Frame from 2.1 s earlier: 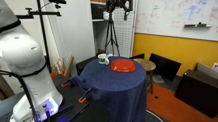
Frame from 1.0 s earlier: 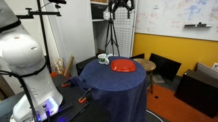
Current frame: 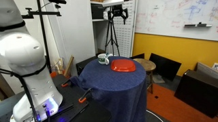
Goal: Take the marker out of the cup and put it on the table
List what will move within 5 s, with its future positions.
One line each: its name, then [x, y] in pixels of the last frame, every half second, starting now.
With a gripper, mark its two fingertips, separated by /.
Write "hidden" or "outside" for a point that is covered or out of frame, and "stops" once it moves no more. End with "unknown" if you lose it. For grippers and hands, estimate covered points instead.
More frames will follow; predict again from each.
gripper: [125, 24]/[114, 25] [119, 26]/[110, 26] [114, 29]/[106, 28] [112, 33]/[104, 31] [112, 34]/[104, 32] [110, 40]/[103, 38] [107, 45]/[101, 43] [107, 49]/[101, 47] [107, 52]/[102, 49] stops

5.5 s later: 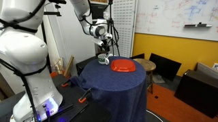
gripper: [107, 54]/[102, 51] [106, 55]/[101, 53] [106, 56]/[102, 54] [106, 56]/[102, 54] [106, 56]/[102, 54] [105, 57]/[102, 55] [106, 58]/[102, 56] [105, 59]/[104, 58] [105, 58]/[104, 58] [107, 57]/[106, 57] [107, 55]/[106, 55]

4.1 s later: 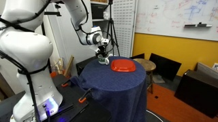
green and white marker: [105, 58] [106, 56] [107, 53] [108, 51] [113, 50] [118, 53] [121, 56] [123, 59] [119, 59] [117, 58] [118, 60]
gripper: [106, 58]/[104, 58] [107, 57]/[106, 56] [108, 55]/[107, 54] [109, 51]/[108, 51] [114, 51]/[113, 50] [119, 54]/[118, 53] [122, 58]/[122, 57] [125, 61]/[124, 60] [120, 60]/[119, 59] [116, 59]/[115, 58] [116, 60]/[116, 59]

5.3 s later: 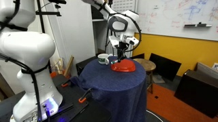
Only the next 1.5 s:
green and white marker: [119, 60] [122, 65] [125, 70] [128, 75]
gripper: [119, 62]/[118, 61] [124, 66]/[123, 65] [128, 67]/[127, 66] [129, 68]/[127, 65]

